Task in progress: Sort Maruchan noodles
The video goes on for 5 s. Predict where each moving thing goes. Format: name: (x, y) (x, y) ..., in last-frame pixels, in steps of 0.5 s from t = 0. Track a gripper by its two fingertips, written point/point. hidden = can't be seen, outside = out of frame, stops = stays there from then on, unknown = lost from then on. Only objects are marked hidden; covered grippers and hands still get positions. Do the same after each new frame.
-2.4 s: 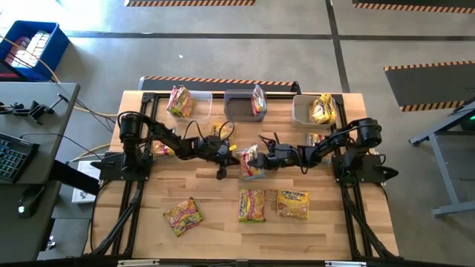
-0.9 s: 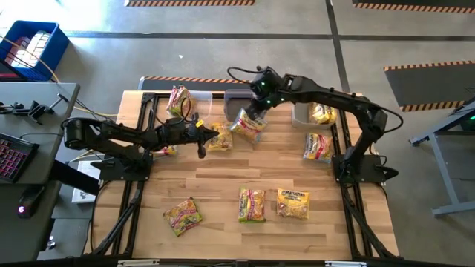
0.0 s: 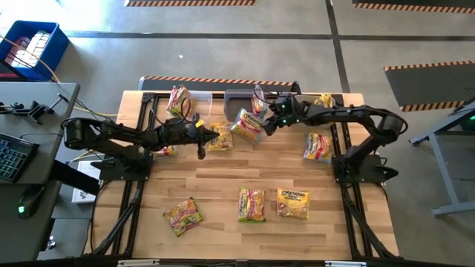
blue and pink noodle packet: (248, 125) (247, 126) (245, 129) (238, 136) (235, 136) (235, 136) (232, 136) (227, 136) (229, 136) (231, 135) (227, 132)
yellow noodle packet: (220, 136) (220, 136) (219, 137) (215, 137) (213, 137) (212, 137) (208, 137) (202, 138) stops
robot's right gripper: (260, 125)/(266, 120) (258, 126)/(263, 121) (250, 133)/(253, 128) (241, 135)/(241, 135) (239, 138)/(240, 136) (233, 142)/(238, 138) (231, 138)/(232, 138) (226, 134)/(226, 134) (227, 141)/(231, 136) (225, 144)/(230, 140) (223, 143)/(224, 143)

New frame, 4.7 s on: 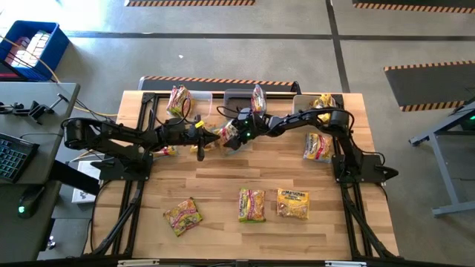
blue and pink noodle packet: (230, 134) (225, 130) (239, 108) (249, 98) (253, 104) stops
robot's right gripper: (224, 146)/(227, 143) (223, 141)/(223, 140) (240, 109)/(241, 109) (250, 104)/(252, 104) (253, 105)/(254, 105) (250, 104)/(257, 102) (247, 104)/(251, 103) (252, 102)/(252, 102) (257, 101)/(258, 100) (239, 99)/(239, 98) (250, 100)/(250, 100)

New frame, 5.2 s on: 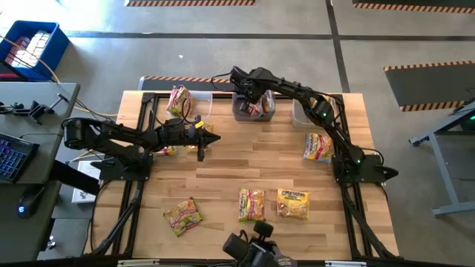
yellow noodle packet: (199, 138) (199, 138) (199, 138) (199, 138) (199, 138) (199, 138) (200, 138) (201, 139) (209, 144) (233, 141) (239, 125)
robot's left gripper: (221, 138)/(221, 138) (221, 137)/(221, 137) (218, 137)/(218, 137) (218, 137)/(218, 137) (219, 137)/(219, 137) (207, 143)/(207, 146) (196, 146)/(198, 152) (197, 146)/(199, 152) (207, 156)/(207, 156) (231, 143)/(231, 143) (238, 122)/(238, 122)
robot's right gripper: (253, 99)/(253, 99) (243, 98)/(243, 98) (239, 122)/(239, 122) (248, 141)/(249, 138) (247, 141)/(250, 136) (248, 140)/(248, 139) (248, 140)/(249, 139) (248, 140)/(248, 139) (247, 142)/(248, 141) (246, 150)/(250, 142) (243, 136)/(252, 129)

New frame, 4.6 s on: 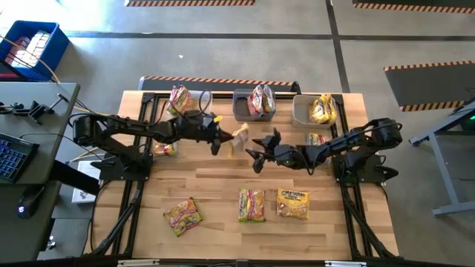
yellow noodle packet: (238, 139) (240, 122) (238, 117) (236, 116) (239, 113) (239, 112) (244, 108) (265, 93) (315, 93) (314, 99) (313, 105)
robot's left gripper: (234, 138)/(234, 138) (238, 119)/(238, 119) (237, 114)/(237, 114) (237, 115)/(237, 115) (238, 118)/(238, 118) (238, 120)/(238, 120) (231, 120)/(231, 124) (221, 129)/(221, 130) stops
robot's right gripper: (246, 148)/(252, 140) (239, 135)/(248, 127) (234, 128)/(244, 121) (233, 121)/(242, 116) (234, 117)/(244, 112) (237, 115)/(243, 111) (242, 111)/(246, 108) (272, 98)/(276, 96) (313, 95)/(317, 95) (309, 105)/(313, 105) (308, 108)/(312, 108)

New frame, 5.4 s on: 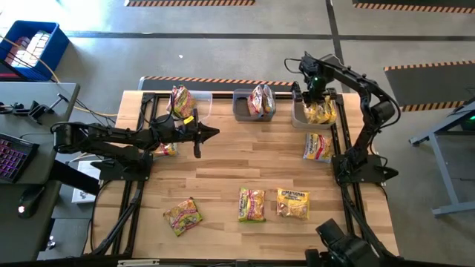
robot's left gripper: (220, 131)/(220, 132) (220, 131)/(220, 132) (220, 131)/(220, 132) (220, 131)/(220, 132) (220, 132)/(220, 132) (220, 132)/(220, 132) (220, 132)/(220, 132) (221, 132)/(221, 132) (205, 137)/(206, 141) (175, 145)/(179, 152) (172, 148)/(177, 156)
robot's right gripper: (308, 108)/(311, 108) (308, 106)/(314, 105) (309, 107)/(314, 106) (309, 106)/(312, 105) (310, 104)/(317, 103) (312, 105)/(320, 103) (313, 93)/(320, 91) (283, 103)/(283, 103) (276, 115)/(280, 109) stops

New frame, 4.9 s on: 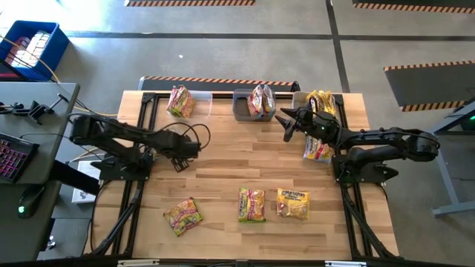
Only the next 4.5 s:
blue and pink noodle packet: (164, 145) (185, 146) (205, 148) (222, 151) (221, 161) (220, 171) stops
robot's left gripper: (173, 148)/(177, 156) (175, 148)/(176, 149) (212, 154)/(212, 154) (229, 156)/(229, 156) (234, 155)/(234, 155) (235, 159)/(235, 159) (213, 164)/(213, 166) (209, 161)/(209, 161) (209, 157)/(211, 161) (219, 161)/(220, 166)
robot's right gripper: (275, 115)/(280, 109) (275, 115)/(280, 109) (269, 129)/(272, 125) (247, 146)/(251, 145) (231, 150)/(238, 153) (229, 152)/(237, 155) (234, 152)/(238, 149) (234, 159)/(237, 153) stops

